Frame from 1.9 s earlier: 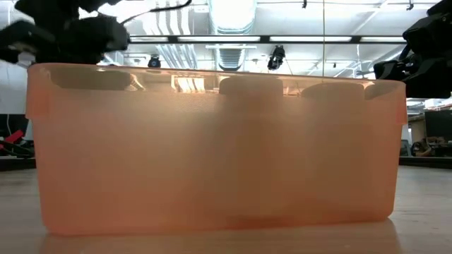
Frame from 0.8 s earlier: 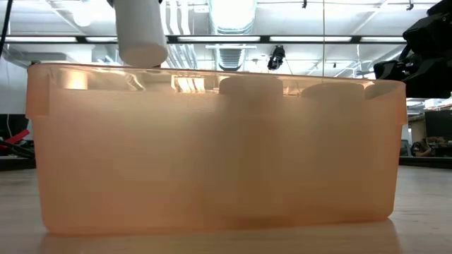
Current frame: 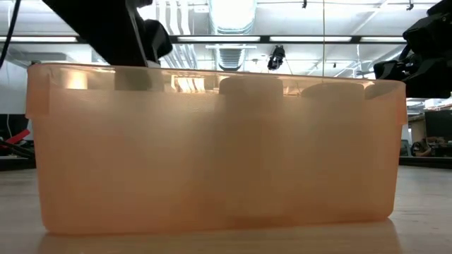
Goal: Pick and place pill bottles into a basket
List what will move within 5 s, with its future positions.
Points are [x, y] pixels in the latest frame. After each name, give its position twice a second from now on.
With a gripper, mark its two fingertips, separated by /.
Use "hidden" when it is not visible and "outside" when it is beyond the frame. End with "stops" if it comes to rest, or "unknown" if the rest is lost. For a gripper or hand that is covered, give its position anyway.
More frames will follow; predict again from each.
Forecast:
robot's left gripper: [165, 100]/[155, 92] [165, 127]/[154, 124] [176, 108]/[158, 93] [156, 62]/[147, 57] [134, 98]/[135, 99] [119, 121]/[123, 122] [119, 132]/[125, 131] [117, 139]/[123, 140] [120, 141]/[128, 141] [125, 147]/[135, 147] [131, 149]/[142, 148]

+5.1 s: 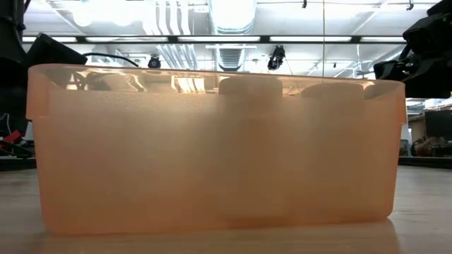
large white pill bottle: hidden hidden hidden hidden [160, 110] [177, 72] [175, 56] [170, 52] [155, 86] [150, 96] [149, 99]
robot's left gripper: [132, 149]/[144, 148] [137, 148]/[146, 148] [139, 147]/[145, 147] [163, 130]/[165, 128] [176, 89]/[173, 83] [194, 48]/[189, 37] outside [211, 6]/outside [202, 42]/[188, 22] [199, 58]/[186, 40] [199, 63]/[185, 44]

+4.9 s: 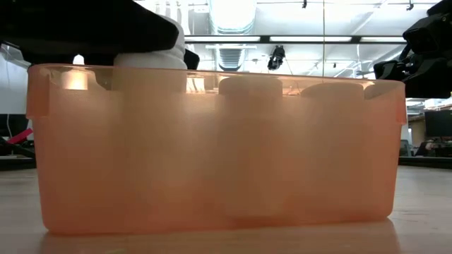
large white pill bottle: [149, 98] [147, 102] [146, 104] [145, 104] [145, 104] [145, 115] [146, 134] [142, 142] [135, 144] stops
robot's left gripper: [199, 62]/[185, 44] [199, 64]/[184, 46] [198, 66]/[183, 46] [198, 67]/[182, 47] [198, 67]/[182, 47] [196, 66]/[177, 44] [200, 71]/[169, 34] [203, 70]/[170, 29] [202, 62]/[168, 22] [170, 49]/[126, 18] [133, 74]/[94, 56]

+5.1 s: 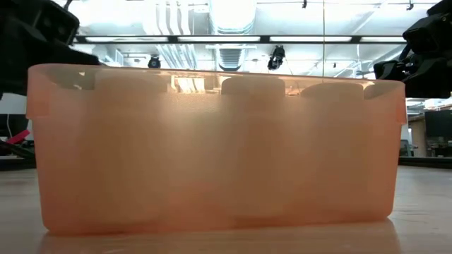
robot's left gripper: [135, 84]/[101, 69] [140, 96]/[116, 88] [150, 98]/[135, 90] [157, 98]/[155, 93] [156, 118]/[153, 112] [158, 115]/[156, 109] [159, 114]/[157, 108] [149, 96]/[148, 88] [143, 87]/[140, 78] [127, 82]/[121, 73] [107, 72]/[86, 60]

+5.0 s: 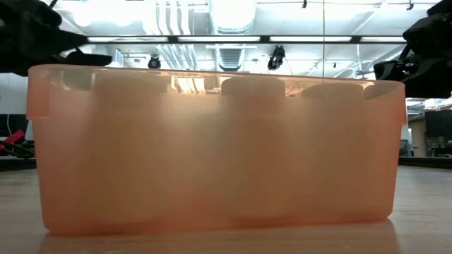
robot's left gripper: [107, 72]/[86, 60] [100, 82]/[70, 71] [101, 94]/[72, 86] [102, 100]/[72, 93] stops

